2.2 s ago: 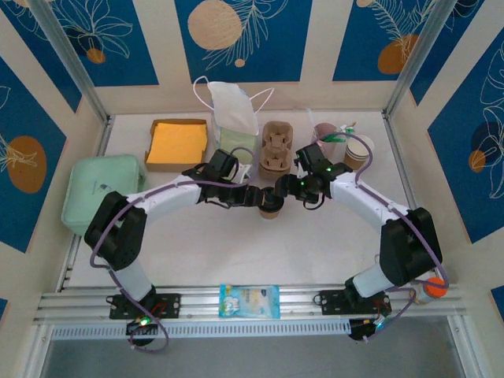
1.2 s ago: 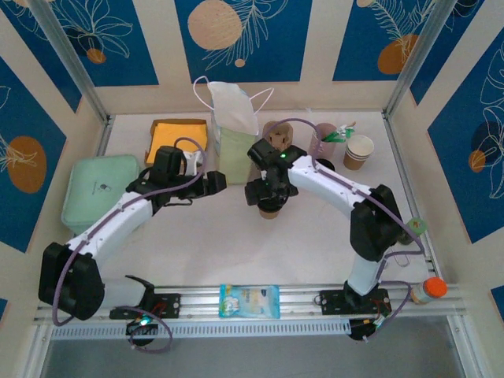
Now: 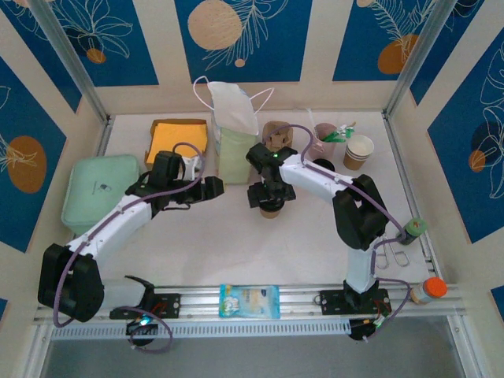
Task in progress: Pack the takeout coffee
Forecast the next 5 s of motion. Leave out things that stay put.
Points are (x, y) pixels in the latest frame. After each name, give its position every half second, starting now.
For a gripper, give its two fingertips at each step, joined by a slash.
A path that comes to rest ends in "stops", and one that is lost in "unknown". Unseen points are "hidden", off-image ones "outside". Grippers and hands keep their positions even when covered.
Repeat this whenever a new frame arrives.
brown coffee cup with black lid: (270, 202) (278, 204) (287, 206) (333, 200) (363, 193) (373, 191) stops
robot's left gripper: (211, 192)/(224, 188) (211, 193)/(224, 189) (212, 194)/(224, 190) (213, 192)/(225, 189) (213, 194)/(225, 190) (213, 194)/(225, 190) (212, 195)/(224, 191) (209, 194)/(224, 190) (208, 191)/(223, 187) (196, 151)/(213, 148) (195, 108)/(213, 106)
robot's right gripper: (259, 204)/(284, 199) (260, 205)/(284, 200) (275, 208)/(299, 204) (329, 198)/(352, 204) (353, 188)/(375, 199) (363, 185)/(384, 197) (362, 184)/(387, 198) (369, 174)/(396, 187) (362, 168)/(390, 181) (314, 152)/(342, 158) (265, 123)/(286, 125)

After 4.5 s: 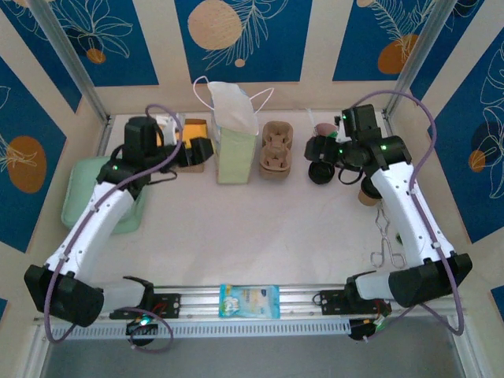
green paper bag with white handles: (235, 132) (234, 132) (234, 134) (235, 141) (239, 169) (241, 175) (242, 176) (242, 178) stops
robot's left gripper: (196, 150)/(213, 146) (196, 108)/(213, 106) (204, 114)/(210, 113) (201, 124)/(207, 124) (186, 123)/(207, 122) (193, 141)/(213, 140) (204, 150)/(212, 150) (206, 163)/(206, 163) (203, 164)/(214, 164) (200, 153)/(215, 153) (196, 142)/(213, 141)
robot's right gripper: (313, 152)/(341, 158) (264, 122)/(286, 125) (255, 130)/(260, 130) (259, 137)/(259, 137) (265, 162)/(265, 162) (264, 171)/(272, 170) (266, 158)/(266, 158) (270, 154)/(270, 154) (266, 158)/(274, 157) (268, 164)/(279, 163) (262, 172)/(272, 172)

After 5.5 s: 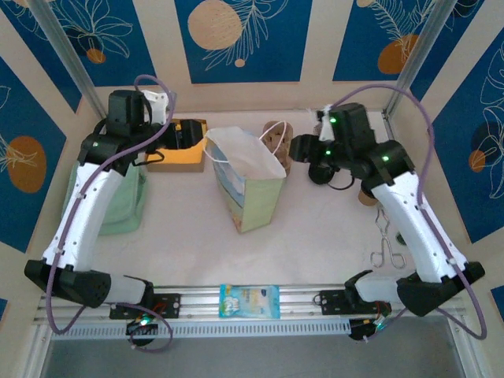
green paper bag with white handles: (247, 177) (245, 179) (247, 177) (246, 178) (246, 178) (245, 179) (245, 180) (244, 180) (243, 181) (238, 184) (233, 186)
robot's left gripper: (180, 130)/(201, 129) (178, 147)/(199, 146) (178, 156)/(199, 153) (176, 156)/(197, 153) (174, 156)/(194, 153) (172, 156)/(192, 153) (172, 157)/(192, 153) (172, 155)/(192, 151) (170, 157)/(189, 153) (166, 156)/(185, 152) (160, 156)/(179, 151)
robot's right gripper: (293, 149)/(310, 152) (309, 152)/(321, 158) (293, 166)/(302, 171) (289, 163)/(294, 167) (289, 165)/(290, 165) (293, 157)/(294, 157) (300, 157)/(300, 157) (298, 160)/(304, 163) (300, 157)/(311, 161) (289, 134)/(299, 137) (277, 146)/(287, 146)

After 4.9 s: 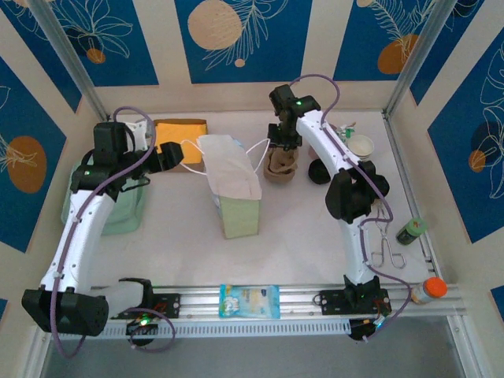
robot's right gripper: (275, 146)/(286, 146) (288, 145)/(300, 145) (292, 158)/(303, 160) (302, 159)/(302, 159) (296, 149)/(296, 149) (298, 161)/(298, 161) (299, 164)/(308, 165) (294, 142)/(309, 142) (286, 144)/(300, 145) stops

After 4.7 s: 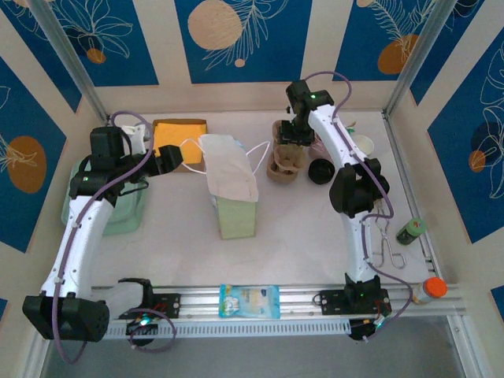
green paper bag with white handles: (232, 186) (232, 186) (232, 186) (232, 186) (232, 186) (232, 186) (232, 186) (232, 187) (232, 188) (236, 196) (242, 198)
brown cardboard cup carrier: (289, 146) (289, 146) (289, 146) (289, 144) (290, 139) (301, 124) (301, 128) (290, 131) (272, 137) (265, 141) (249, 154)
robot's left gripper: (163, 158)/(181, 153) (163, 158)/(181, 153) (162, 158)/(180, 153) (162, 158)/(180, 153) (158, 153)/(178, 148) (146, 124)/(169, 122) (200, 107)/(219, 116) (212, 124)/(228, 134) (211, 138)/(226, 145) (211, 145)/(220, 148) (201, 137)/(217, 138)
robot's right gripper: (285, 144)/(298, 145) (284, 145)/(296, 146) (283, 146)/(294, 146) (284, 145)/(292, 146) (287, 140)/(295, 140) (297, 124)/(306, 124) (297, 128)/(307, 128) (288, 131)/(297, 129) (270, 139)/(279, 137) (263, 143)/(272, 139) (246, 155)/(255, 151)

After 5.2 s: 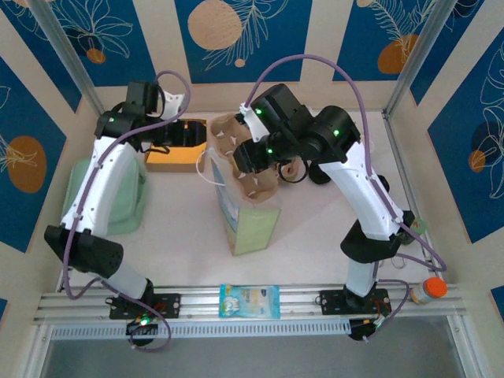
green paper bag with white handles: (245, 198) (243, 198) (243, 198) (243, 200) (243, 201) (242, 202) (241, 203) (240, 206) (241, 209) (242, 213) (242, 214)
brown cardboard cup carrier: (243, 158) (239, 161) (239, 164) (241, 167) (242, 170) (242, 173) (241, 180) (239, 188) (241, 194) (243, 200) (244, 203)
robot's left gripper: (189, 137)/(206, 136) (189, 149)/(207, 149) (198, 160)/(211, 161) (201, 169)/(203, 169) (203, 177)/(204, 177) (201, 177)/(202, 177) stops
robot's right gripper: (240, 160)/(249, 156) (236, 163)/(245, 159) (235, 165)/(243, 162) (233, 167)/(242, 164) (235, 172)/(243, 169) (237, 173)/(245, 170) (235, 179)/(243, 176) (237, 191)/(244, 187) (238, 194)/(245, 190) (241, 201)/(247, 198) (242, 205)/(247, 202)

